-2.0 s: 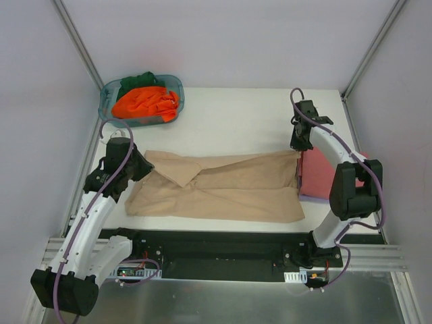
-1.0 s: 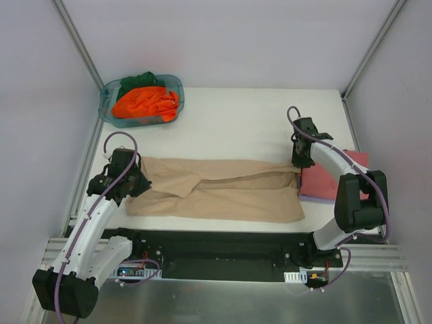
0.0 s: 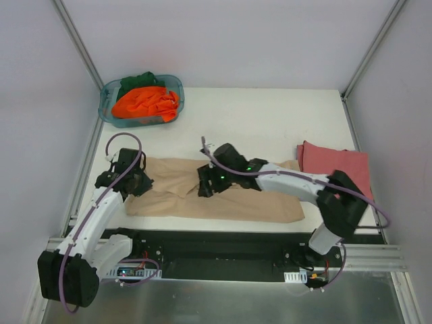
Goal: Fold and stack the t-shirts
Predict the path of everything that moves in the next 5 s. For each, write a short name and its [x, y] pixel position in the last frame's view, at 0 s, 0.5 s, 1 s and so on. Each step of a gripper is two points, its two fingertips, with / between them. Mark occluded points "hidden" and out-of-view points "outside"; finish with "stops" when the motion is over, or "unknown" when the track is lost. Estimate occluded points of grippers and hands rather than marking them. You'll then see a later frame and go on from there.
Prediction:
robot's left gripper: [150, 186]/[150, 186] [153, 183]/[153, 182] [152, 183]/[153, 182] [157, 191]/[158, 190] [160, 205]/[161, 204] [145, 206]/[163, 190] [155, 204]/[163, 197] [158, 212]/[158, 211] [143, 217]/[161, 198] [161, 184]/[178, 168] [157, 185]/[172, 168]
robot's right gripper: [199, 194]/[211, 188] [176, 199]/[187, 196] [183, 193]/[183, 193] [190, 197]/[190, 197] [199, 209]/[201, 209] [203, 201]/[222, 198] [222, 182]/[242, 181] [227, 186]/[247, 185] [232, 184]/[252, 184] [252, 172]/[272, 175] [259, 179]/[279, 183]

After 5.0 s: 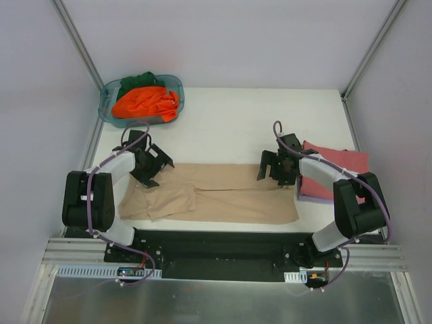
tan t-shirt: [211, 192] [197, 190] [205, 192] [218, 195] [235, 178] [230, 169] [226, 163] stops
robot's left gripper: [156, 184]/[171, 167] [143, 172]/[158, 156] [142, 171]/[158, 155] [185, 157]/[204, 147] [230, 128]/[246, 117] [232, 112]/[239, 94] [233, 97]/[244, 81] [199, 151]/[214, 144] [178, 206]/[194, 196] [178, 216]/[194, 206] [179, 217]/[196, 207]
robot's right gripper: [258, 179]/[278, 183] [250, 183]/[270, 186] [248, 182]/[268, 183] [252, 199]/[272, 200] [253, 208]/[272, 211] [228, 222]/[245, 221] [233, 214]/[252, 212] [230, 215]/[244, 209] [238, 221]/[239, 221] [233, 216]/[234, 216] [216, 228]/[234, 219]

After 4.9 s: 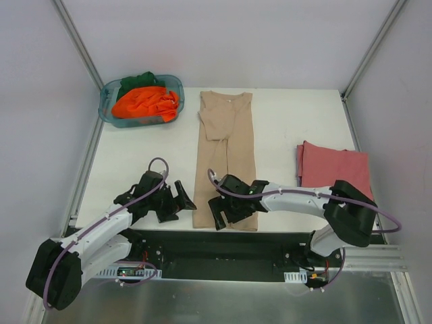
tan t-shirt: [226, 161] [226, 161] [226, 161] [225, 163] [226, 162] [228, 149] [227, 147] stops
robot's left gripper: [179, 217]/[196, 207] [188, 221]/[201, 215] [195, 222]/[200, 220] [195, 222]/[196, 222] [193, 218]/[193, 218] [199, 174]/[200, 174] [202, 150]/[202, 150] [204, 144]/[204, 144] [201, 144]/[205, 143] [188, 144]/[208, 137] [178, 167]/[198, 159]
robot's right gripper: [217, 228]/[234, 220] [233, 228]/[247, 211] [241, 234]/[251, 222] [242, 228]/[244, 226] [240, 237]/[240, 237] [245, 193]/[245, 193] [248, 166]/[248, 166] [249, 157]/[249, 157] [244, 156]/[250, 149] [245, 149]/[263, 135] [224, 165]/[241, 157]

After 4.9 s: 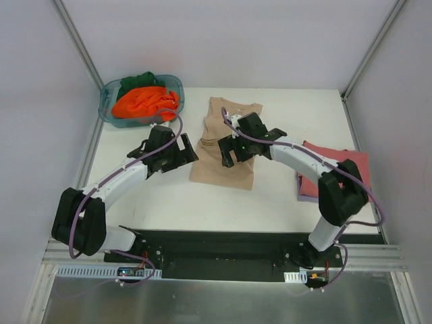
tan t-shirt: [227, 144] [227, 144] [228, 144] [228, 144] [228, 144] [228, 144] [225, 160] [220, 176] [221, 178] [220, 173] [222, 169]
robot's left gripper: [178, 165]/[198, 157] [178, 167]/[197, 160] [181, 178]/[200, 170] [194, 181]/[196, 180] [195, 181]/[195, 180] [195, 180]/[195, 180] [187, 186]/[187, 186] [174, 187]/[174, 187] [173, 179]/[173, 178] [186, 150]/[186, 149] [198, 137]/[199, 137]
robot's right gripper: [224, 163]/[241, 155] [235, 158]/[253, 153] [234, 176]/[250, 163] [240, 197]/[258, 185] [245, 189]/[262, 188] [244, 187]/[249, 188] [241, 196]/[241, 196] [230, 219]/[230, 219] [236, 206]/[236, 206] [247, 176]/[247, 176] [255, 162]/[255, 162]

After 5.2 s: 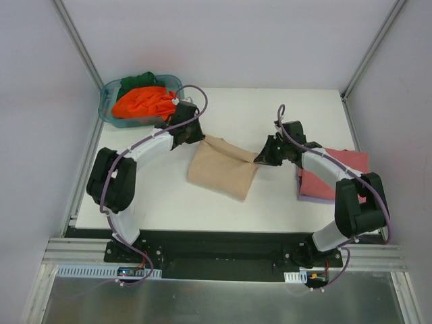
tan t-shirt: [223, 167] [226, 166] [227, 166] [229, 167] [232, 170] [234, 170] [234, 170] [234, 170] [229, 168] [234, 171] [257, 172]
robot's left gripper: [203, 136]/[203, 136] [204, 138]/[211, 136] [202, 134]/[220, 128] [210, 143]/[227, 136] [196, 161]/[215, 153] [179, 146]/[198, 140] [163, 179]/[183, 171] [164, 181]/[183, 173] stops
robot's right gripper: [256, 161]/[256, 161] [257, 157]/[263, 159] [245, 151]/[261, 155] [238, 152]/[254, 158] [240, 151]/[255, 156] [261, 144]/[281, 148] [261, 165]/[281, 173] [253, 173]/[270, 180] [249, 174]/[260, 177] [251, 173]/[251, 173] [279, 163]/[280, 163]

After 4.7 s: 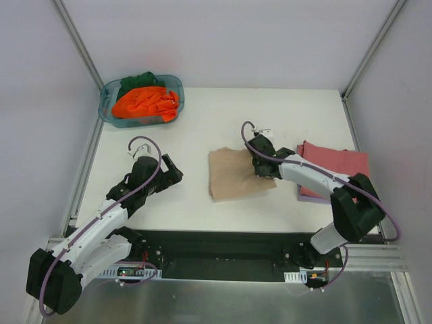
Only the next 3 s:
tan t-shirt: [240, 173] [271, 171] [298, 165] [312, 153] [318, 155] [323, 163] [327, 167]
robot's right gripper: [263, 170]/[264, 170] [294, 161]/[294, 161] [320, 155]/[321, 155] [327, 144]/[327, 144] [337, 141]/[338, 141] [350, 154]/[350, 154] [340, 154]/[365, 159]

